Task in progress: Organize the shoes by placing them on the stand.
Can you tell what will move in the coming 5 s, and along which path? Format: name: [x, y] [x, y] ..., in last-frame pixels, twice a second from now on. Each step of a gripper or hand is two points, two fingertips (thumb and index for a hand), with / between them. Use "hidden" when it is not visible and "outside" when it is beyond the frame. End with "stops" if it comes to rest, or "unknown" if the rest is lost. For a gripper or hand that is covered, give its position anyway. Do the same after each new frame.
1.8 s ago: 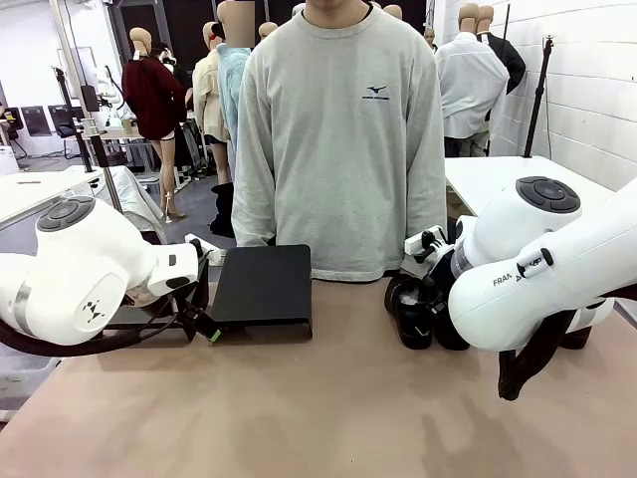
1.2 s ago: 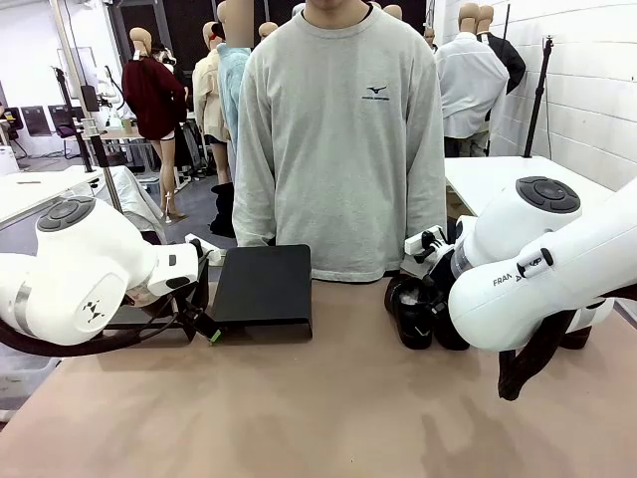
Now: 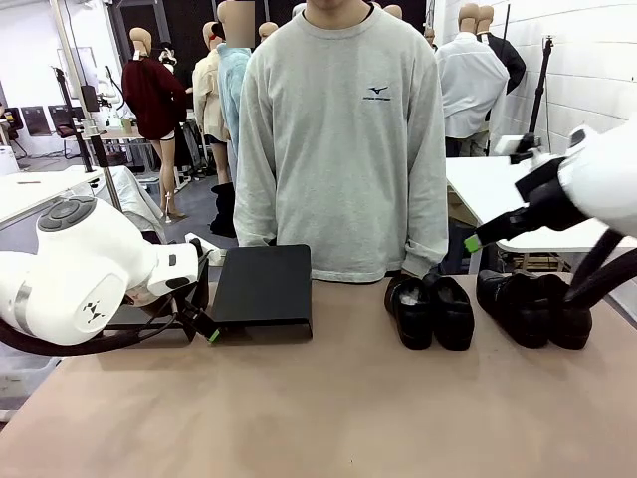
black leather shoe with paper stuffing: [409, 311] [409, 311] [409, 311] [409, 311] [409, 311] [409, 311] [409, 311] [409, 311] [407, 307] [395, 290] [367, 240]
hand on the right: [400, 277]/[407, 286] [402, 276]/[410, 285] [403, 276]/[410, 285] [402, 276]/[409, 285] [402, 276]/[409, 285] [401, 276]/[408, 285] [401, 275]/[407, 283] [396, 265]/[395, 272] [391, 266]/[397, 274] [379, 254]/[394, 266] [357, 208]/[373, 225]
robot's left gripper: [212, 337]/[183, 317] [217, 336]/[187, 316] [215, 330]/[185, 312] [218, 329]/[187, 311] [218, 330]/[187, 311] [178, 300]/[150, 280] [111, 285]/[97, 267] [73, 258]/[64, 250] [86, 262]/[75, 254] stops
robot's right gripper: [506, 237]/[472, 246] [526, 239]/[493, 248] stops

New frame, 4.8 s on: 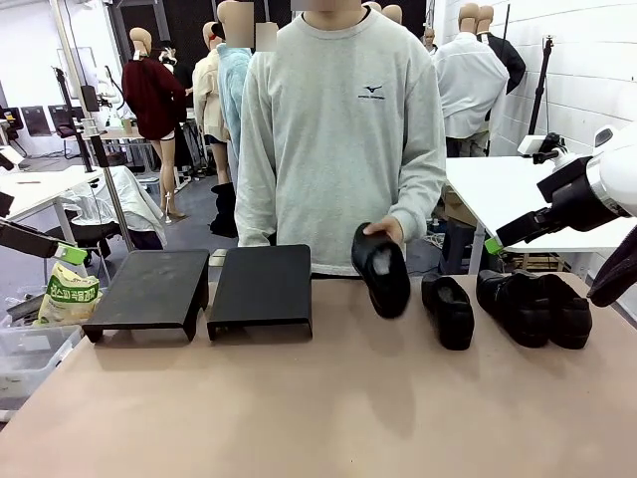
black leather shoe with paper stuffing: [380, 269] [363, 218] [359, 204] [357, 204] [354, 202] [352, 198] [340, 187] stops
wooden shoe brush: hidden hidden hidden hidden hidden hidden hidden [274, 197] [324, 158] [335, 167] [336, 160]
hand on the left: outside outside outside outside outside outside outside [276, 194]/[284, 203] [324, 148]/[341, 140] [340, 159]/[360, 153] [336, 152]/[357, 146]
hand on the right: [364, 232]/[382, 248] [361, 192]/[367, 212] [364, 181]/[362, 203] [363, 182]/[360, 204] [361, 181]/[356, 205] [358, 179]/[349, 203] [361, 175]/[351, 202] [358, 179]/[347, 201] [358, 177]/[345, 198] stops
robot's right gripper: [523, 238]/[489, 247] [528, 236]/[494, 245] [544, 242]/[508, 252] [537, 264]/[503, 274] [535, 264]/[501, 274] [517, 281]/[483, 291] [525, 293]/[489, 301] [524, 304]/[488, 311] [515, 309]/[497, 312] [509, 312]/[507, 312] [508, 300]/[506, 300]

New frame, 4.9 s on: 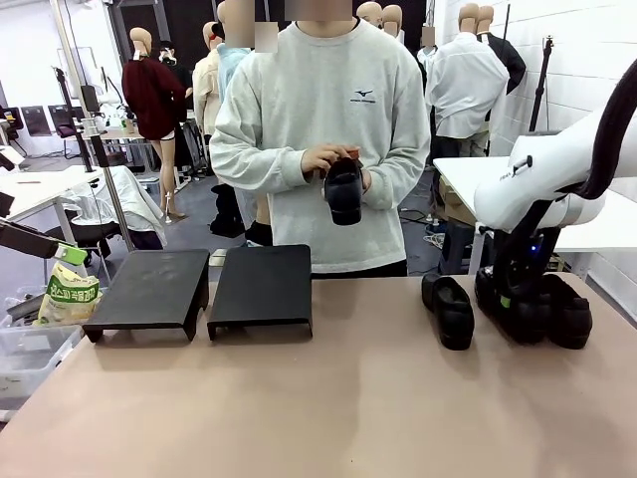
black leather shoe with paper stuffing: [343, 190] [338, 191] [351, 191] [350, 190] [337, 178] [338, 175] [339, 172] [347, 169] [349, 168] [338, 161] [337, 160]
dark leather loafer: [512, 305] [526, 285] [530, 290] [516, 293] [453, 325] [423, 345] [394, 365] [381, 380] [375, 397] [371, 405] [371, 405]
wooden shoe brush: [337, 162] [331, 150] [341, 164] [343, 164] [329, 142] [332, 145] [334, 148] [337, 153] [330, 153] [311, 152] [308, 155]
hand on the left: [338, 155]/[358, 149] [326, 139]/[350, 132] [342, 156]/[362, 151] [342, 154]/[363, 150] [324, 131]/[347, 124] [327, 135]/[349, 129] [330, 138]/[351, 133] [333, 143]/[351, 136] [324, 144]/[341, 134] [301, 141]/[311, 128] [297, 143]/[307, 128]
hand on the right: [358, 174]/[343, 196] [355, 174]/[342, 196] [364, 175]/[333, 197] [363, 175]/[332, 197] [356, 167]/[345, 190] [357, 165]/[345, 187] [357, 163]/[345, 184] [363, 161]/[349, 183] [365, 160]/[350, 181] [357, 154]/[343, 175] [356, 154]/[343, 176]
robot's right gripper: [508, 306]/[506, 306] [516, 286]/[514, 286] [520, 291]/[518, 291] [500, 295]/[497, 295] [437, 316]/[435, 317] [376, 353]/[374, 353] [359, 368]/[356, 368] [361, 390]/[359, 390] [372, 385]/[347, 387] [389, 372]/[339, 376] [391, 371]/[337, 376]

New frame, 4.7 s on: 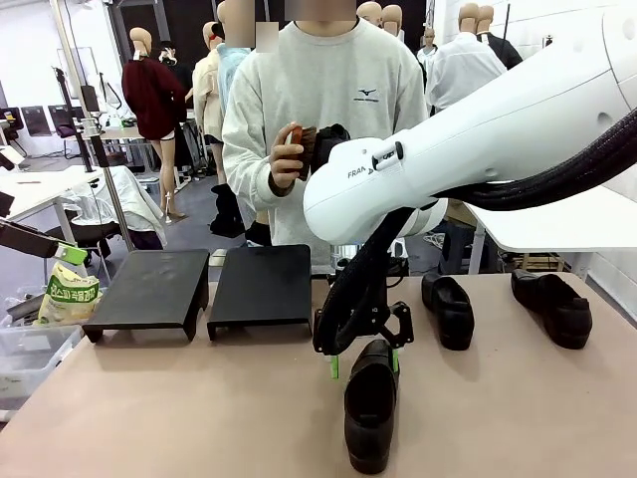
black leather shoe with paper stuffing: [332, 156] [340, 163] [344, 167] [346, 169] [349, 169] [344, 160] [347, 166] stops
wooden shoe brush: [303, 152] [311, 157] [315, 163] [322, 161] [330, 155] [324, 155] [338, 150] [355, 139] [353, 136] [351, 133] [348, 132]
hand on the left: [290, 140]/[296, 124] [302, 145]/[314, 131] [308, 151]/[321, 136] [314, 149]/[326, 135] [322, 146]/[335, 133] [314, 142]/[323, 130] [330, 140]/[347, 132] [349, 130]/[372, 139] [348, 127]/[370, 139] [347, 123]/[368, 138] [345, 121]/[364, 137]
hand on the right: [352, 150]/[339, 172] [359, 156]/[346, 179] [363, 161]/[351, 184] [366, 161]/[352, 184] [368, 161]/[353, 183] [363, 158]/[350, 182] [366, 161]/[353, 184] [360, 162]/[349, 186] [361, 161]/[349, 185] [362, 159]/[349, 183] [363, 160]/[342, 182]
robot's left gripper: [82, 261]/[72, 253] [82, 262]/[72, 253] [87, 260]/[76, 250] [162, 246]/[137, 230] [188, 330]/[160, 304] [205, 323]/[173, 298] [307, 378]/[254, 360] [332, 362]/[280, 350] [332, 361]/[279, 353] [349, 394]/[295, 388] [363, 401]/[309, 397]
robot's right gripper: [391, 370]/[337, 375] [394, 359]/[340, 365] [501, 336]/[446, 346] [558, 364]/[501, 359] [550, 366]/[494, 354] stops

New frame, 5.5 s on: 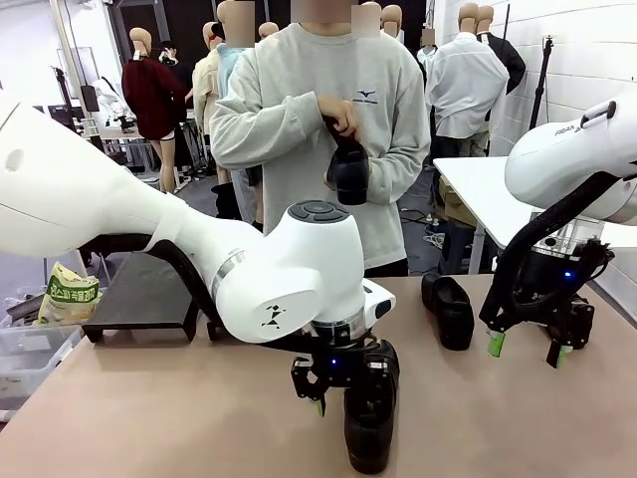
black leather shoe with paper stuffing: [348, 171] [339, 172] [338, 171] [335, 167] [337, 161] [340, 160] [338, 167] [341, 160] [342, 170] stops
dark leather loafer: [371, 405] [371, 405] [354, 396] [306, 372] [219, 324] [163, 287] [152, 269] [137, 265] [126, 269] [126, 274] [126, 278]
wooden shoe brush: [343, 133] [346, 132] [345, 124] [341, 107] [332, 142] [327, 164] [331, 105] [330, 212] [317, 59] [318, 97] [314, 90]
hand on the left: [340, 121]/[357, 137] [342, 118]/[361, 137] [339, 112]/[356, 130] [331, 99]/[349, 105] [322, 132]/[339, 135] [317, 153]/[332, 160] [321, 99]/[334, 94] [327, 198]/[335, 214] [304, 56]/[316, 44] [307, 92]/[319, 92] [302, 85]/[313, 83]
hand on the right: [365, 163]/[327, 182] [359, 163]/[322, 183] [358, 163]/[335, 185] [355, 163]/[343, 186] [357, 162]/[345, 185] [359, 163]/[347, 185] [358, 164]/[345, 187] [360, 162]/[346, 186] [362, 166]/[326, 183] stops
robot's left gripper: [370, 414]/[325, 411] [362, 419]/[342, 418] [353, 419]/[350, 419] [297, 392]/[294, 393] [159, 312]/[157, 313] [144, 313]/[142, 313] [124, 288]/[122, 288] [113, 280]/[111, 280] [102, 285]/[100, 285] [106, 289]/[104, 289] [104, 292]/[102, 292]

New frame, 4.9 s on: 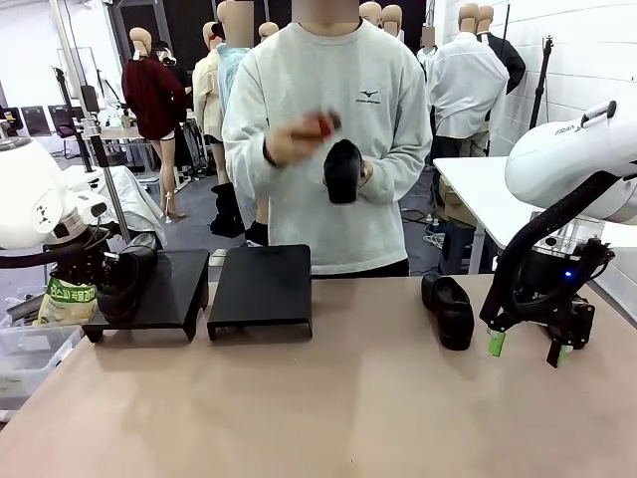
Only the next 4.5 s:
black leather shoe with paper stuffing: [343, 171] [345, 164] [345, 160] [348, 165] [343, 156] [348, 165] [347, 157] [346, 151] [342, 150] [351, 158]
wooden shoe brush: [320, 126] [314, 111] [312, 125] [304, 84] [286, 145] [350, 200] [297, 169] [330, 185] [292, 180] [339, 198]
hand on the left: [309, 122]/[321, 129] [301, 106]/[311, 105] [299, 121]/[308, 119] [288, 82]/[295, 68] [272, 142]/[286, 158] [340, 197]/[363, 209] [283, 169]/[300, 180] [318, 183]/[339, 195] [277, 177]/[294, 192] [330, 198]/[349, 210]
hand on the right: [363, 165]/[327, 184] [364, 163]/[339, 186] [365, 162]/[340, 184] [368, 163]/[331, 182] [363, 162]/[346, 185] [369, 163]/[330, 181] [368, 162]/[344, 182] [368, 160]/[332, 177] stops
robot's left gripper: [104, 292]/[103, 293] [104, 289]/[94, 290] [108, 275]/[77, 277] [112, 247]/[66, 248] [112, 248]/[65, 248] [112, 247]/[66, 248] [116, 241]/[70, 241] [146, 251]/[98, 251] [154, 308]/[110, 314] [156, 305]/[111, 311]
robot's right gripper: [551, 366]/[495, 355] [551, 366]/[495, 355] [551, 366]/[495, 355] [551, 366]/[495, 355] [551, 366]/[495, 355] [551, 366]/[495, 355] [551, 366]/[495, 355] [551, 366]/[495, 355] [551, 366]/[495, 355] [566, 327]/[510, 317]

